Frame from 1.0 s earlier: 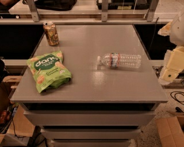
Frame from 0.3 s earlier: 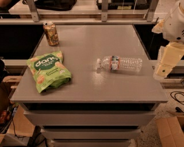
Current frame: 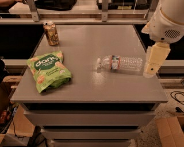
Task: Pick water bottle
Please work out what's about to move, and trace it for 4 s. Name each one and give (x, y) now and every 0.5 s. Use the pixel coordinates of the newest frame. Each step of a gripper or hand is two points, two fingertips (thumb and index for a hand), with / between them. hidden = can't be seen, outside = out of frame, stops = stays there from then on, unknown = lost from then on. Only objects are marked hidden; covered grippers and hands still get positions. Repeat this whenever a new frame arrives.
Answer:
clear plastic water bottle: (120, 63) (120, 62) (120, 62) (120, 63) (120, 63) (121, 59) (122, 55) (124, 50) (125, 47)
robot gripper: (147, 76)/(142, 32) (132, 77)/(127, 37) (120, 78)/(117, 44) (116, 79)/(115, 48) (115, 79)/(114, 51) (116, 71)/(116, 50) (118, 63)/(117, 50) (120, 59)/(118, 45) (122, 57)/(117, 42)
human hand: (22, 2)/(24, 1) (24, 3)/(27, 3) stops

